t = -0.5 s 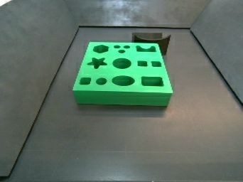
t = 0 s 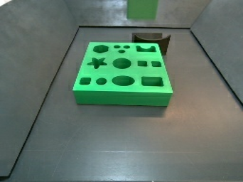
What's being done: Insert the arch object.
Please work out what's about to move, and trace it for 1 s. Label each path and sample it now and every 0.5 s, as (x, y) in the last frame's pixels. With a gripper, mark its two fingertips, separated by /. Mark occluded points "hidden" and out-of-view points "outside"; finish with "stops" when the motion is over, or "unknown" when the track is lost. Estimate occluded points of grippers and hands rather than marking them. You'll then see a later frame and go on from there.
green arch block: (143, 3) (150, 14) (151, 31)
robot gripper: outside (137, 13)/(163, 14) (139, 31)/(163, 32)

